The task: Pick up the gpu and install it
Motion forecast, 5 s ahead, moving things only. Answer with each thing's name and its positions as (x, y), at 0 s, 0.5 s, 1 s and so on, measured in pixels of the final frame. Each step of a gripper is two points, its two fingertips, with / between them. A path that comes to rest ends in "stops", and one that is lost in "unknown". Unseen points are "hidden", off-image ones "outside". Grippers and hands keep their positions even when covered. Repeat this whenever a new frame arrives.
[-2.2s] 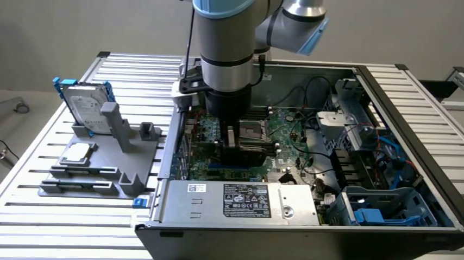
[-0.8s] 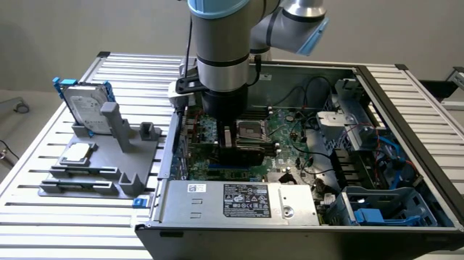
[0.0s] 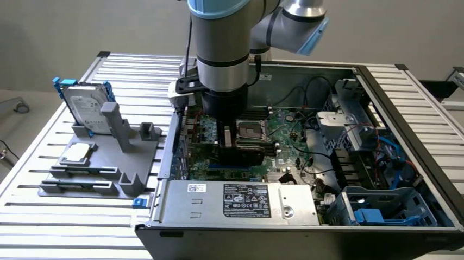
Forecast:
gripper: (227, 149)/(228, 155) (227, 149)/(228, 155) (227, 149)/(228, 155) (228, 149)/(228, 155) (227, 149)/(228, 155) (226, 147)/(228, 157) (226, 146)/(228, 157) (226, 143)/(228, 155) (226, 140)/(228, 151) (227, 143)/(227, 147) (226, 144)/(226, 144)

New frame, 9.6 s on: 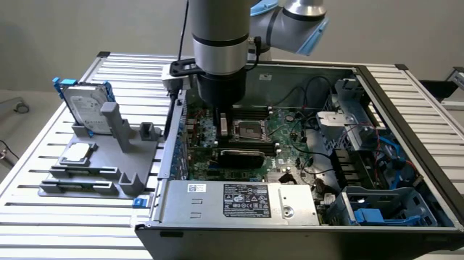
gripper: (223, 142)/(223, 142) (217, 142)/(217, 142) (210, 142)/(210, 142) (204, 142)/(204, 142) (203, 141)/(203, 142) (203, 143)/(203, 143) (201, 144)/(201, 144) (197, 145)/(197, 146) (194, 147)/(194, 147) stops

